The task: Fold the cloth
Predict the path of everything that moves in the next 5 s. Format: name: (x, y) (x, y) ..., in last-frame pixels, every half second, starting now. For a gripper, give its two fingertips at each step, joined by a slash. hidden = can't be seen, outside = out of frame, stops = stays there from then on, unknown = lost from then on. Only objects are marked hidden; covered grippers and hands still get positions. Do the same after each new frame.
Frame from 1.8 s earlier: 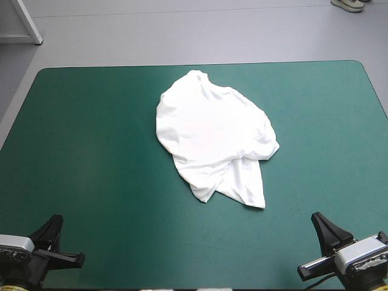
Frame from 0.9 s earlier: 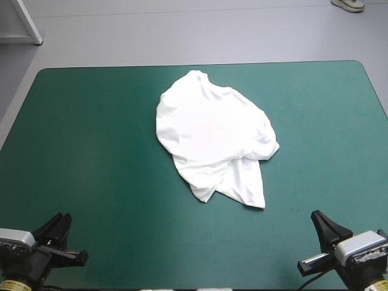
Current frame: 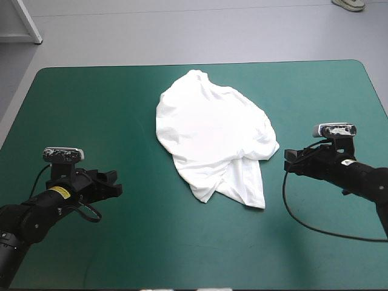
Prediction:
white T-shirt: (215, 135) (215, 135) (215, 135) (215, 135) (215, 134) (215, 134) (215, 134) (206, 128) (189, 117) (182, 131) (182, 162)
left gripper: (95, 172)/(115, 172) (97, 173)/(117, 174) (100, 173)/(119, 174) (117, 156)/(132, 159) (134, 139)/(144, 142) (143, 129)/(150, 132) (152, 119)/(156, 122) (134, 100)/(137, 103) (94, 74)/(98, 77) (94, 79)/(99, 82) (123, 106)/(126, 108)
right gripper: (287, 152)/(305, 150) (271, 145)/(281, 137) (266, 139)/(270, 132) (267, 136)/(270, 132) (268, 132)/(271, 129) (269, 127)/(272, 124) (270, 122)/(272, 119) (285, 106)/(288, 102) (311, 80)/(314, 76) (311, 80)/(313, 76) (291, 99)/(294, 95)

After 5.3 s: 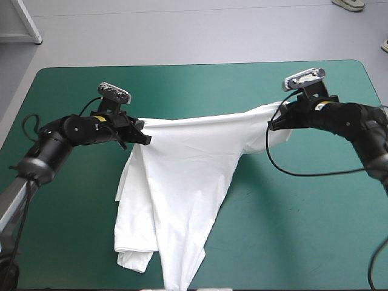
white T-shirt: (182, 181) (184, 180) (185, 179) (186, 178) (186, 178) (186, 178) (186, 178) (186, 178) (186, 178) (185, 170) (183, 144)
left gripper: (140, 122)/(143, 124) (139, 119)/(145, 124) (138, 116)/(148, 124) (127, 139)/(140, 147) (110, 202)/(124, 209) (109, 238)/(120, 248) (112, 240)/(118, 250) (114, 243)/(116, 251) (114, 245)/(116, 249) (109, 212)/(111, 215) (100, 158)/(103, 161)
right gripper: (279, 110)/(282, 106) (275, 102)/(279, 96) (270, 95)/(276, 87) (268, 90)/(278, 81) (272, 94)/(285, 83) (275, 105)/(287, 93) (278, 122)/(288, 110) (278, 133)/(286, 120) (270, 132)/(275, 123) (271, 121)/(274, 117) (299, 84)/(303, 81)

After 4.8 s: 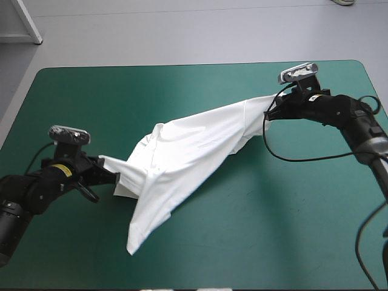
white T-shirt: (183, 158) (183, 125) (192, 181) (179, 196) (189, 182) (195, 173) stops
left gripper: (100, 158)/(103, 161) outside outside (37, 52)/(41, 55) (96, 70)/(99, 72) (132, 80)/(137, 84) (126, 95)/(137, 102) (111, 137)/(124, 144) (109, 203)/(115, 218) (119, 210)/(125, 229) (125, 217)/(129, 227)
right gripper: (275, 101)/(278, 98) (334, 60)/(338, 57) outside (321, 122)/(324, 118) (288, 106)/(292, 103) (270, 95)/(275, 89) (277, 89)/(287, 78) (292, 82)/(305, 69) (301, 93)/(317, 81) (302, 98)/(318, 87) (306, 112)/(321, 101)

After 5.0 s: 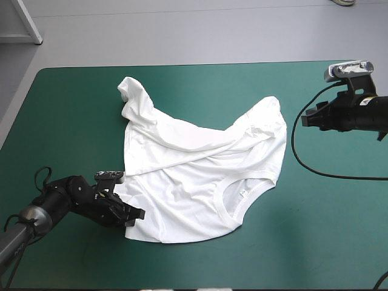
white T-shirt: (195, 172) (196, 172) (196, 171) (196, 165) (195, 158) (190, 118) (174, 107) (176, 124) (191, 146) (206, 168) (212, 177)
left gripper: (125, 218)/(129, 226) (129, 220)/(132, 224) (130, 219)/(132, 223) (128, 196)/(131, 199) (126, 173)/(129, 176) (67, 87)/(71, 90) outside outside outside (135, 79)/(138, 82) (117, 85)/(121, 89)
right gripper: (306, 114)/(322, 103) (286, 142)/(293, 129) (276, 137)/(279, 123) (277, 124)/(280, 115) (278, 112)/(281, 107) (307, 61)/(311, 58) outside outside outside (286, 69)/(289, 65) (291, 64)/(298, 58)

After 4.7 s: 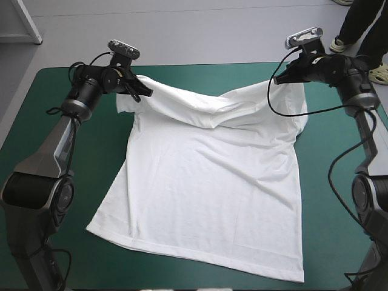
white T-shirt: (212, 176) (212, 177) (212, 178) (212, 178) (212, 178) (212, 178) (212, 178) (212, 178) (212, 178) (212, 178) (210, 166)
left gripper: (135, 79)/(138, 82) (106, 88)/(112, 92) (84, 104)/(91, 110) (88, 153)/(97, 162) (92, 202)/(102, 213) (94, 222)/(101, 228) (99, 226)/(102, 228) (99, 226)/(102, 228) (99, 226)/(102, 228) (99, 226)/(102, 228) (101, 201)/(104, 204)
right gripper: (286, 69)/(289, 65) (294, 61)/(303, 54) (301, 63)/(315, 52) (300, 106)/(315, 97) (299, 150)/(314, 141) (299, 185)/(311, 175) (299, 230)/(305, 216) (299, 249)/(303, 234) (294, 249)/(296, 238) (288, 249)/(290, 243) (282, 212)/(284, 209)

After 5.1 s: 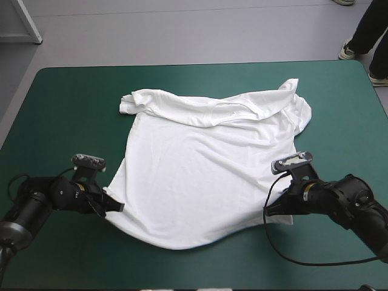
white T-shirt: (209, 161) (199, 113) (176, 90) (185, 57) (193, 23) (200, 35) (206, 86) (204, 124) (208, 145) (206, 160) (204, 165)
left gripper: (102, 191)/(105, 194) (75, 92)/(79, 95) outside outside outside (91, 2)/(95, 5) (94, 90)/(97, 92) (87, 158)/(89, 162) (87, 210)/(89, 213) (78, 232)/(80, 236) (83, 224)/(78, 244)
right gripper: (280, 197)/(283, 193) (298, 108)/(302, 104) (373, 17)/(378, 13) outside outside (319, 12)/(322, 8) (304, 94)/(307, 91) (308, 164)/(311, 161) (317, 199)/(320, 196) (314, 223)/(316, 219) (311, 226)/(317, 212)

